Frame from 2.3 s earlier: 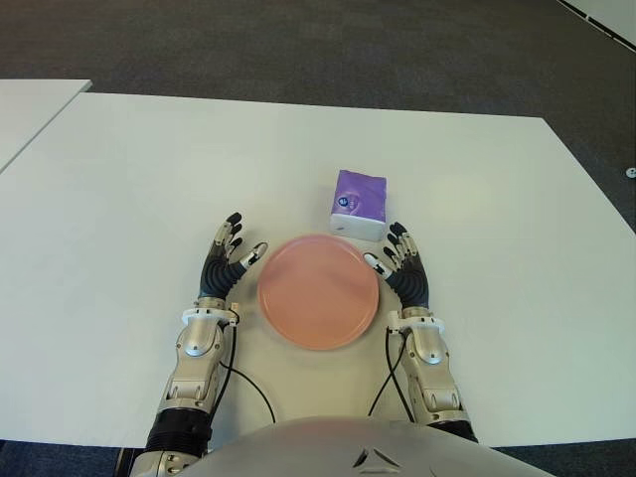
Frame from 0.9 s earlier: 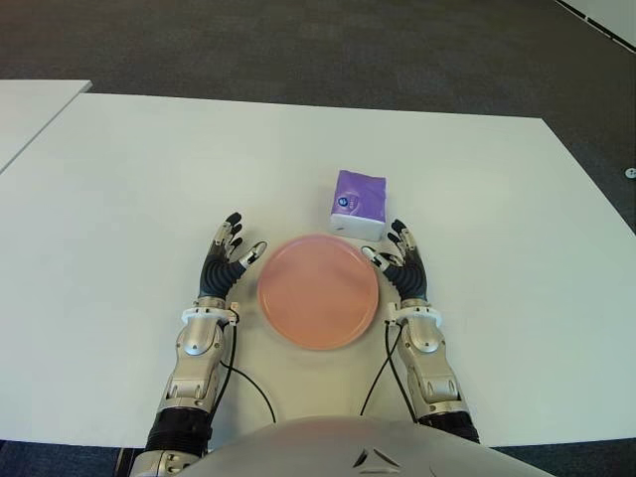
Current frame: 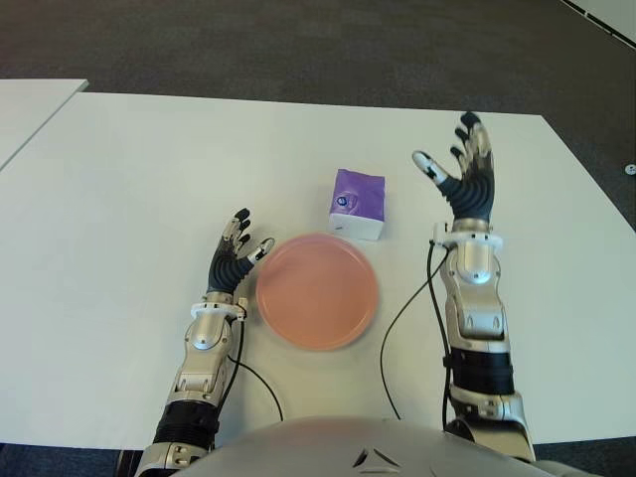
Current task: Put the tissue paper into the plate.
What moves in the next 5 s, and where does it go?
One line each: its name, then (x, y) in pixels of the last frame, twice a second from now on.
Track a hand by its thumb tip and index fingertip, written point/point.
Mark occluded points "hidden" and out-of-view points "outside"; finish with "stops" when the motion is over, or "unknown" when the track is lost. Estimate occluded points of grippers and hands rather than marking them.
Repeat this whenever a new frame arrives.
hand on the right: (414, 153)/(468, 113) (381, 154)/(424, 98) (348, 156)/(380, 83) (320, 197)/(322, 131) (337, 222)/(327, 165) (346, 228)/(336, 175) (348, 222)/(341, 169) (353, 210)/(347, 156) (349, 217)/(345, 161) (353, 224)/(346, 171) (353, 230)/(347, 178)

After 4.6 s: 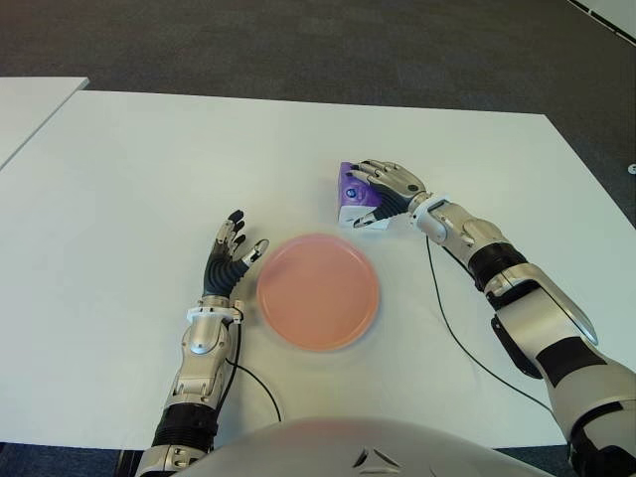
purple tissue pack: (365, 195) (363, 196) (361, 197) (360, 198) (360, 198) (360, 199) (357, 204) (356, 205) (357, 205) stops
hand on the left: (266, 241)/(240, 212) (265, 241)/(239, 212) (264, 241)/(237, 212) (263, 242)/(236, 214) (262, 242)/(235, 215) (261, 242)/(234, 215) (260, 242)/(233, 215) (258, 244)/(231, 216) stops
hand on the right: (355, 226)/(347, 173) (353, 231)/(347, 179) (350, 233)/(345, 181) (346, 232)/(344, 181) (342, 231)/(344, 181) (337, 229)/(345, 182) (335, 233)/(345, 188) (335, 235)/(345, 189) (336, 233)/(347, 189) (336, 233)/(348, 189) (337, 226)/(353, 183)

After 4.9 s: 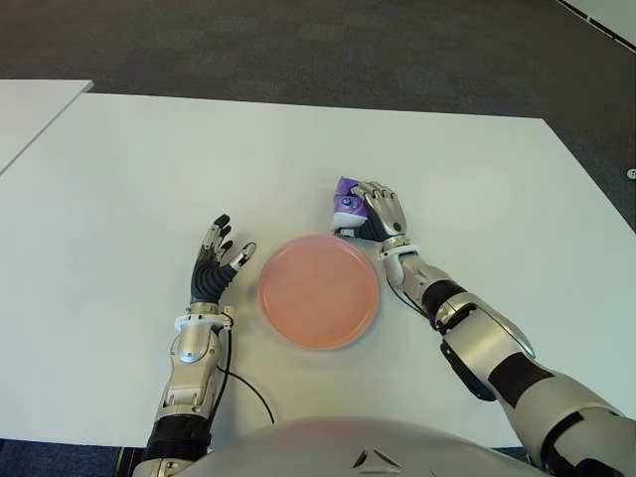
purple tissue pack: (359, 207) (365, 177) (367, 150) (346, 138) (322, 187) (314, 250) (319, 272) (320, 266) (320, 263) (322, 273) (327, 285)
hand on the right: (336, 234)/(351, 191) (341, 194)/(362, 153) (342, 159)/(368, 116) (324, 152)/(347, 94) (301, 208)/(310, 145) (293, 276)/(287, 219) (299, 297)/(290, 246) (299, 291)/(292, 241) (298, 288)/(293, 239) (300, 297)/(285, 238) (303, 308)/(276, 237)

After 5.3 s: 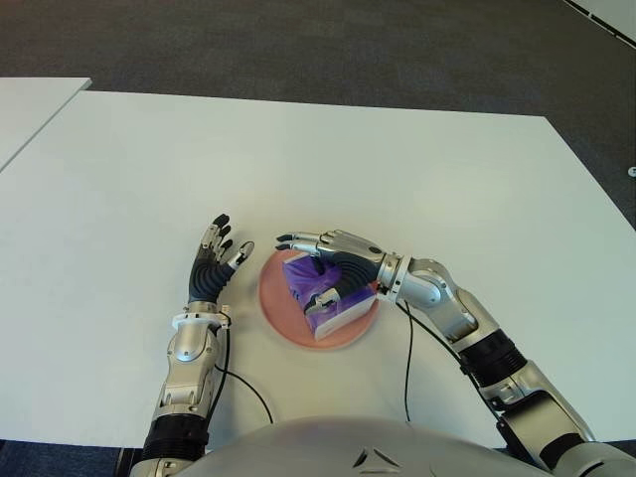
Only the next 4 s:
hand on the right: (305, 311)/(276, 238) (312, 307)/(280, 237) (356, 249)/(311, 165) (412, 213)/(392, 110) (418, 214)/(417, 129) (424, 215)/(443, 149) (424, 216)/(451, 158) (406, 222)/(434, 176) (388, 227)/(416, 194)

